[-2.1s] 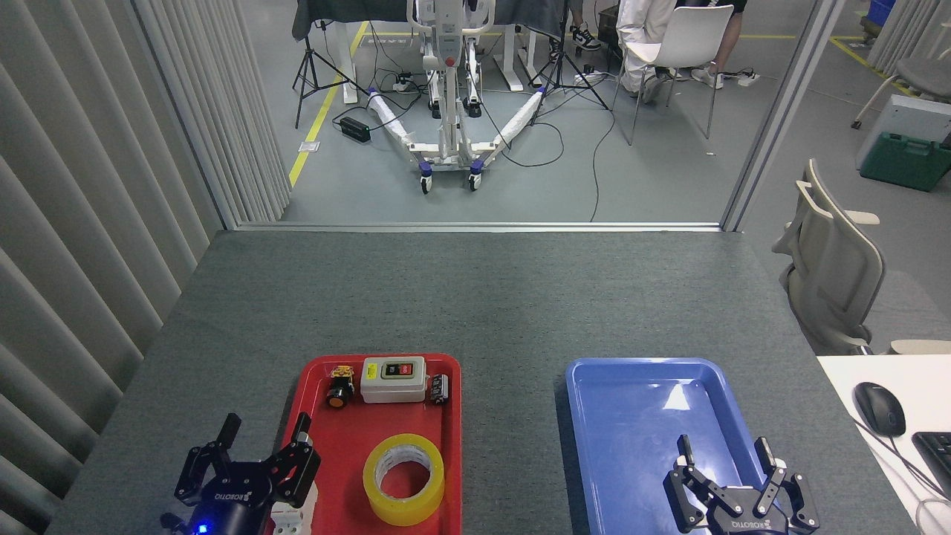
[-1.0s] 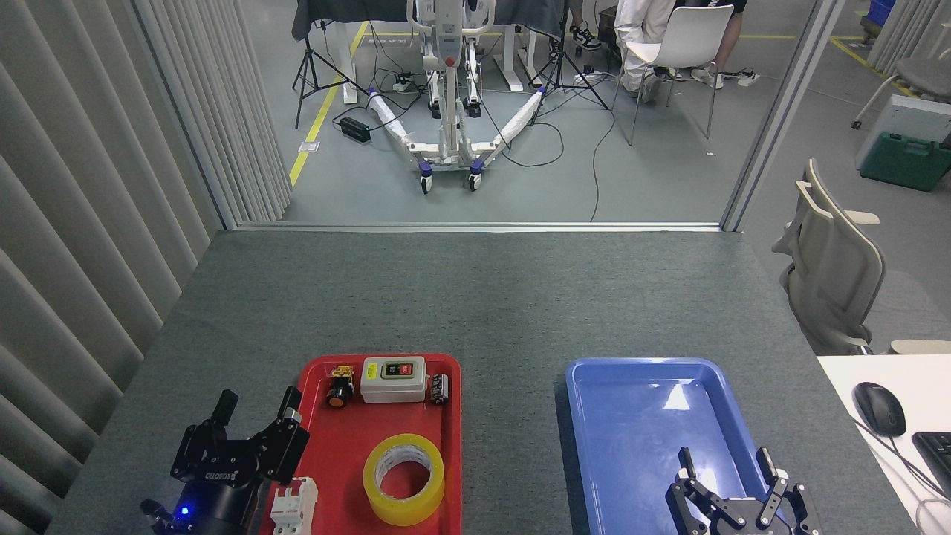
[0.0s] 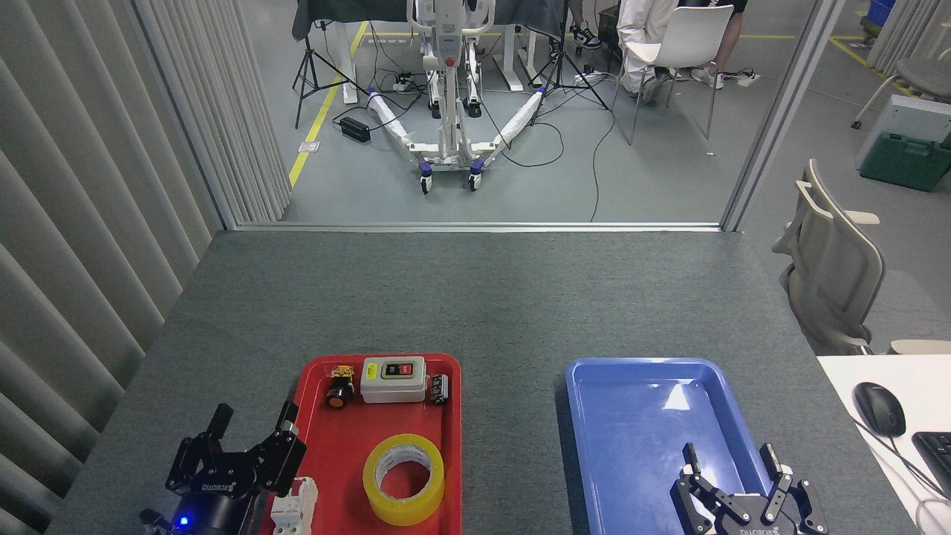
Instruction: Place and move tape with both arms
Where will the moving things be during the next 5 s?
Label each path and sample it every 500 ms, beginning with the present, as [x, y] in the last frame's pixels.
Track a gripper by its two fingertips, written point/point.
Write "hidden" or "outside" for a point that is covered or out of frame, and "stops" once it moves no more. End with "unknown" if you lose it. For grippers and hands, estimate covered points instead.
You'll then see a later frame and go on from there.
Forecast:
yellow tape roll: [403, 479] [403, 479] [403, 479] [403, 479] [403, 479] [418, 491] [511, 449] [575, 465] [609, 487] [611, 488] [621, 501]
robot's left gripper: [233, 401]/[292, 400] [249, 397]/[310, 397] [313, 417]/[367, 431] [338, 445]/[387, 467] [365, 469]/[392, 481] [400, 478]/[400, 478] [497, 408]/[497, 408] [607, 470]/[607, 470] [610, 472]/[610, 472] [612, 474]/[612, 474] [621, 489]/[621, 489]
robot's right gripper: [759, 445]/[687, 447] [759, 442]/[688, 444] [763, 442]/[691, 444] [761, 444]/[689, 445] [754, 450]/[683, 451] [748, 447]/[678, 451] [748, 445]/[678, 450] [715, 460]/[654, 493] [739, 492]/outside [688, 517]/outside [649, 520]/outside

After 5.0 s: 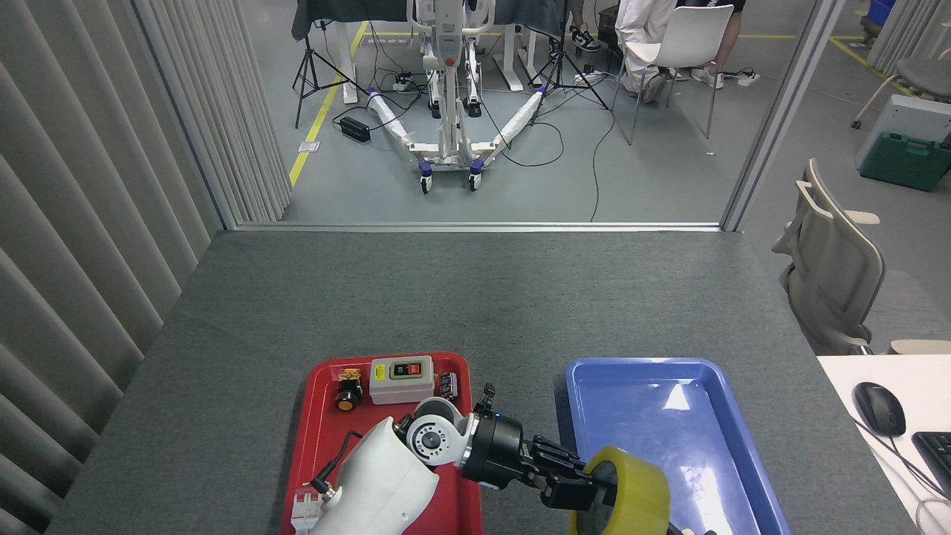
yellow tape roll: [621, 501] [622, 509] [635, 515] [647, 499] [701, 437] [696, 448] [680, 460] [678, 457] [655, 452] stops
robot's left gripper: [621, 489]/[621, 489] [622, 503]/[624, 505] [590, 459]/[606, 487] [469, 385]/[490, 389] [336, 367]/[390, 378] [297, 393]/[358, 390] [319, 390]/[377, 388] [268, 387]/[323, 371] [222, 346]/[286, 343] [202, 369]/[273, 362] [227, 358]/[296, 368]
robot's right gripper: [649, 520]/outside [605, 530]/outside outside [607, 516]/[606, 517] [662, 452]/[662, 452] [661, 464]/[661, 464] [649, 463]/[644, 464] [668, 453]/[634, 458] [671, 455]/[631, 461] [734, 379]/[679, 380] [750, 402]/[690, 403]

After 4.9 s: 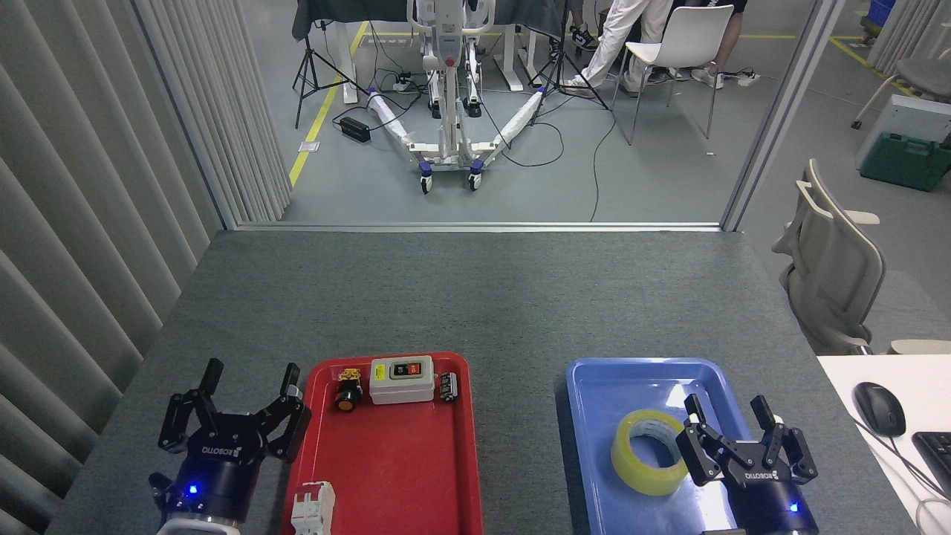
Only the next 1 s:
robot's left gripper: [225, 356]/[295, 362] [202, 371]/[273, 374] [214, 358]/[280, 357]
robot's right gripper: [750, 397]/[690, 398] [745, 414]/[683, 415] [747, 412]/[683, 415]

